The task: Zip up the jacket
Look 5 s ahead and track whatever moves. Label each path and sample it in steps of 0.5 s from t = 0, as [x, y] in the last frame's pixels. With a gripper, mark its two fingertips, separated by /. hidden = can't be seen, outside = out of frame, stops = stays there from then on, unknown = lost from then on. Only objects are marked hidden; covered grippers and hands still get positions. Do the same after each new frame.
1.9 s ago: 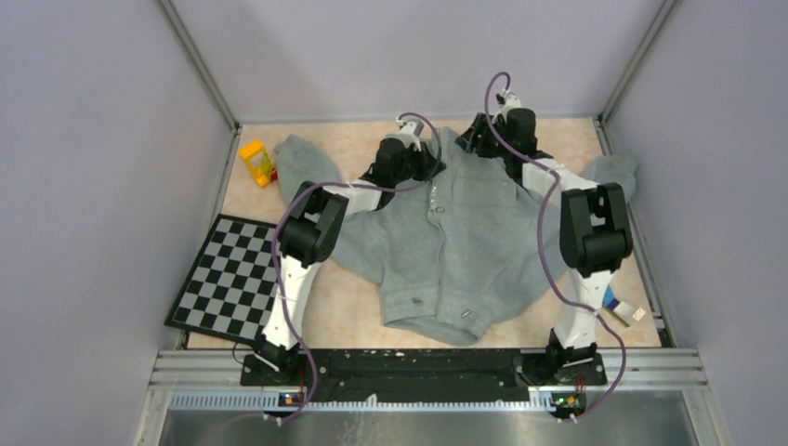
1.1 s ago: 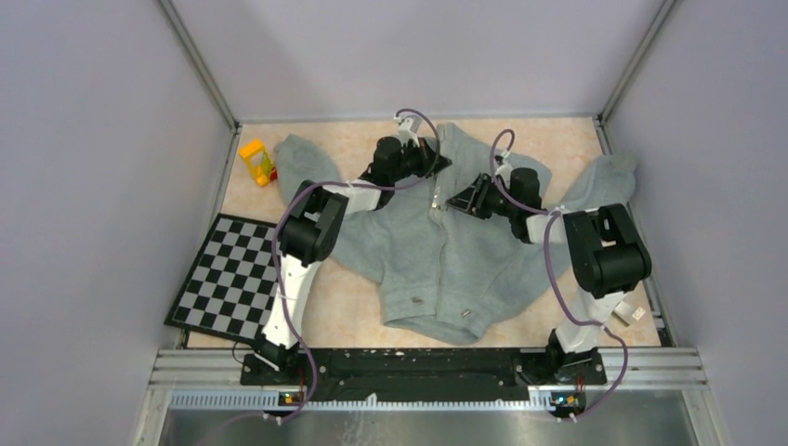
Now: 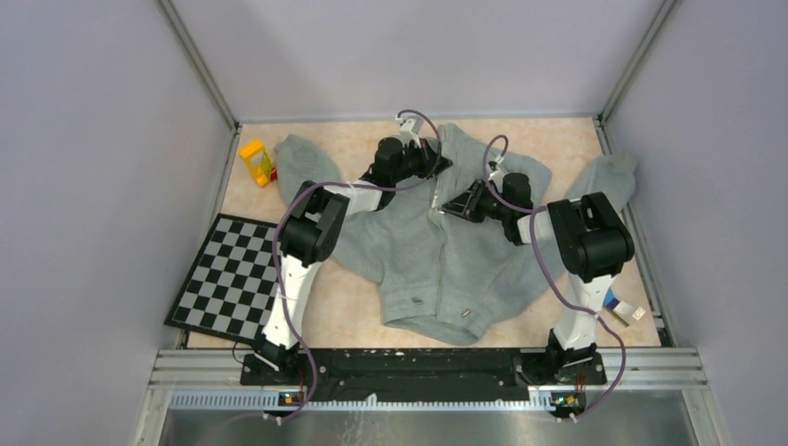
metal zipper pull: [438, 212] [436, 214] [437, 218] [439, 216] hidden [440, 248] [440, 244] [440, 244] [438, 235] stops
robot's left gripper: [452, 162]/[452, 162] [452, 163]/[452, 163] [453, 163]/[453, 163] [451, 160]/[451, 160] [448, 161]/[448, 161] [456, 164]/[456, 164] [450, 157]/[450, 157] [456, 160]/[456, 160] [442, 164]/[460, 169] [413, 221]/[424, 222] [425, 234]/[434, 235]
robot's right gripper: [442, 206]/[444, 208] [436, 210]/[438, 211] [437, 212]/[440, 213] [442, 211]/[442, 211] [444, 234]/[444, 234] [453, 268]/[453, 268] [457, 297]/[459, 296] [437, 224]/[456, 226] [440, 214]/[440, 214] stops

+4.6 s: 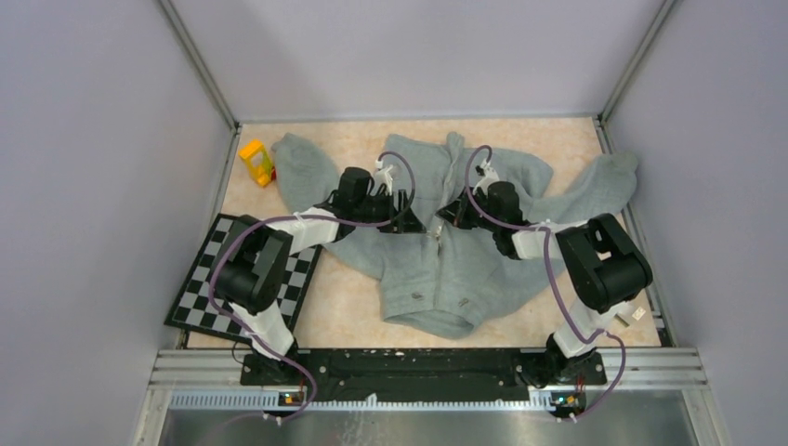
robot's left gripper: [414, 229]/[426, 230] [425, 234]/[434, 235] [427, 237]/[432, 237] [429, 234]/[433, 235] [431, 236]/[431, 236] [438, 252]/[438, 252] [435, 321]/[435, 321] [420, 249]/[434, 251] [421, 242]/[436, 246] [419, 254]/[433, 258] [409, 252]/[433, 256]

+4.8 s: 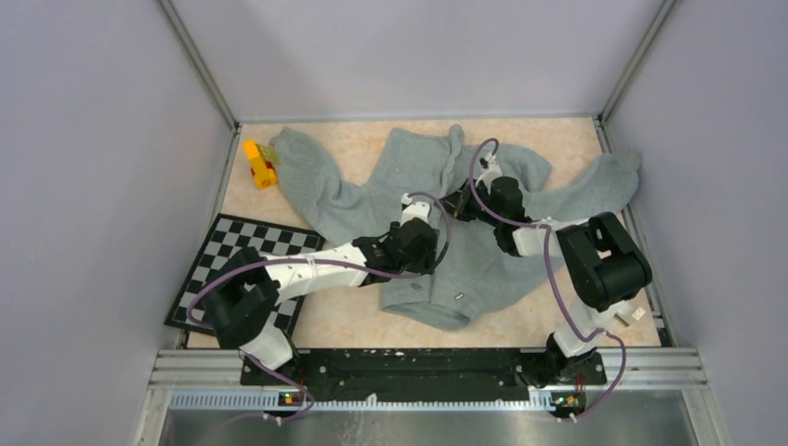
robot's left gripper: [410, 255]/[433, 260] [413, 252]/[430, 255] [417, 250]/[435, 254] [418, 242]/[434, 245] [424, 245]/[429, 247] [425, 250]/[428, 251] [428, 265]/[428, 265] [429, 310]/[429, 310] [411, 320]/[431, 335] [390, 234]/[418, 259] [323, 176]/[352, 211]
robot's right gripper: [436, 202]/[436, 202] [436, 202]/[436, 202] [436, 202]/[436, 202] [435, 202]/[435, 202] [435, 203]/[435, 203] [435, 203]/[435, 203] [437, 201]/[437, 201] [439, 195]/[439, 195] [440, 199]/[451, 201] [490, 196]/[517, 192] [646, 198]/[687, 186]

